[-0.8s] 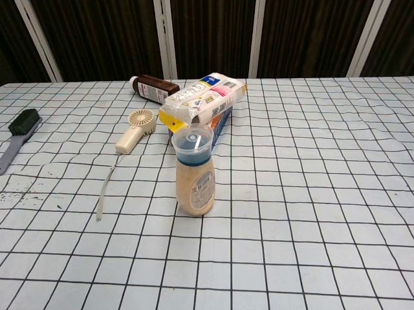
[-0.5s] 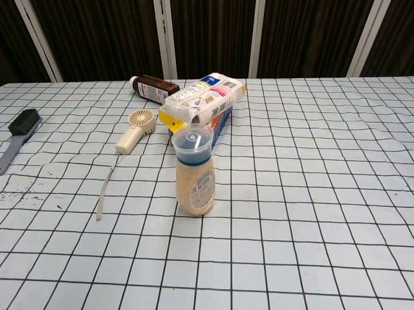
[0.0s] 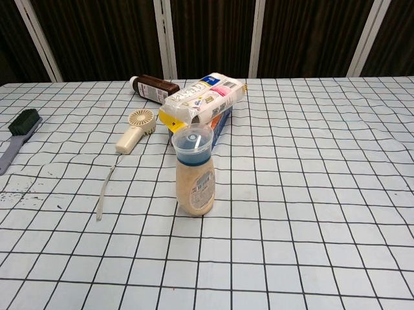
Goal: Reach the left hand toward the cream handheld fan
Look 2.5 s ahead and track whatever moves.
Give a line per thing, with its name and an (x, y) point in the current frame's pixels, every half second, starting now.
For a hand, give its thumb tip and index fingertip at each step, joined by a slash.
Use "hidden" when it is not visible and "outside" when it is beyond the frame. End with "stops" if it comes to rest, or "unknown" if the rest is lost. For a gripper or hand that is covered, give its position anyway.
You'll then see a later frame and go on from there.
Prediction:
left hand: outside (89, 96)/(65, 125) (112, 110)/(90, 136) (130, 121)/(110, 146) (132, 125)/(112, 150) (133, 127)/(112, 156)

